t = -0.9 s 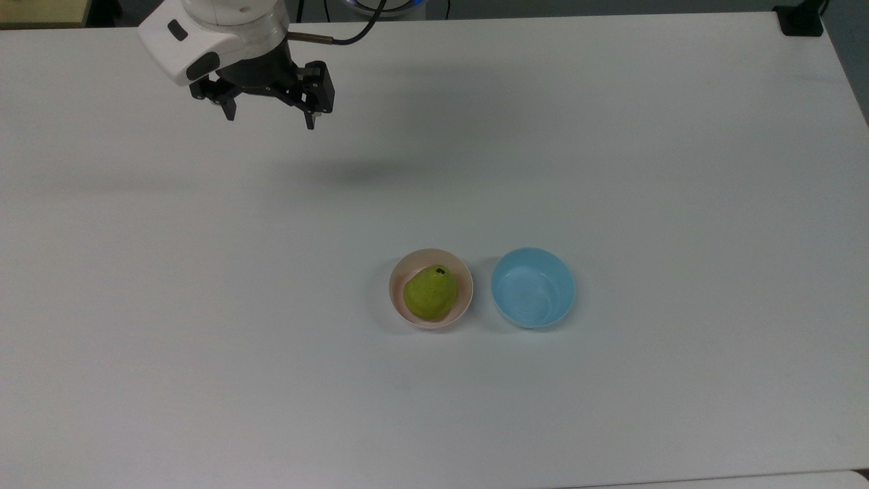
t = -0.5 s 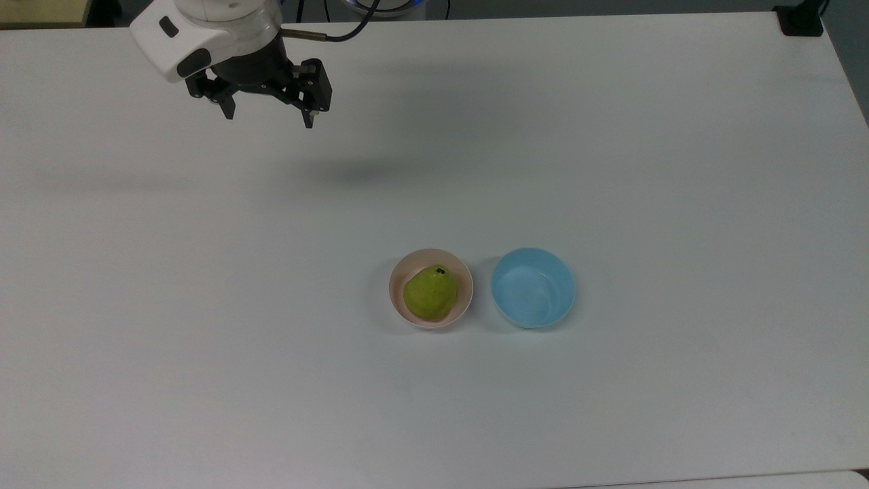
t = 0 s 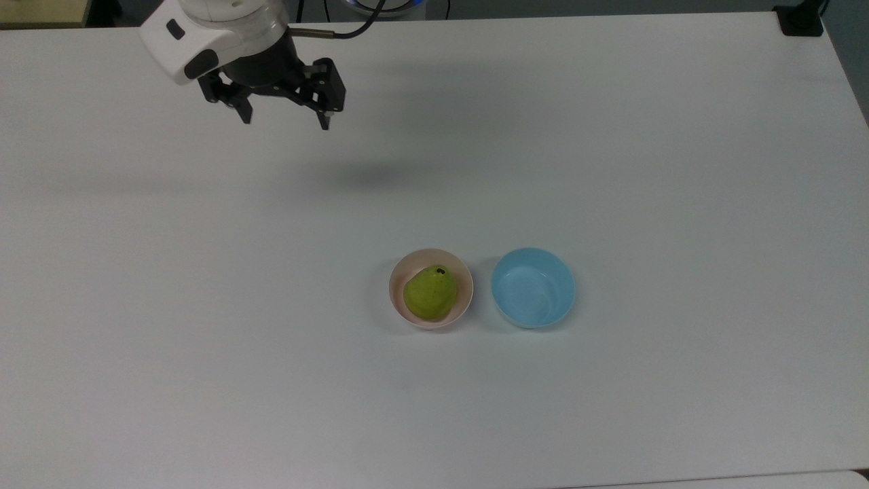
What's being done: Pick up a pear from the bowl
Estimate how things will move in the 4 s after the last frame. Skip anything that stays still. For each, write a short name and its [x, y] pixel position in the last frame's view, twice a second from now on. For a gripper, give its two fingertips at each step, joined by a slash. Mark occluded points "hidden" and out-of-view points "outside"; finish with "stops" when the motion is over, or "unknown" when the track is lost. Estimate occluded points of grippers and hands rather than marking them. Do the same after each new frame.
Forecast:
green pear: [430, 292] [430, 292] [430, 292] [426, 296] [424, 294] [395, 251] [349, 198] [328, 204] [331, 224]
gripper: [252, 119]/[322, 124] [338, 201]/[408, 206] [403, 261]/[467, 265] [403, 283]/[452, 286] [409, 286]/[447, 289] [392, 235]/[435, 239] [314, 176]/[357, 178] [311, 191]/[350, 192] [311, 211]/[351, 212]

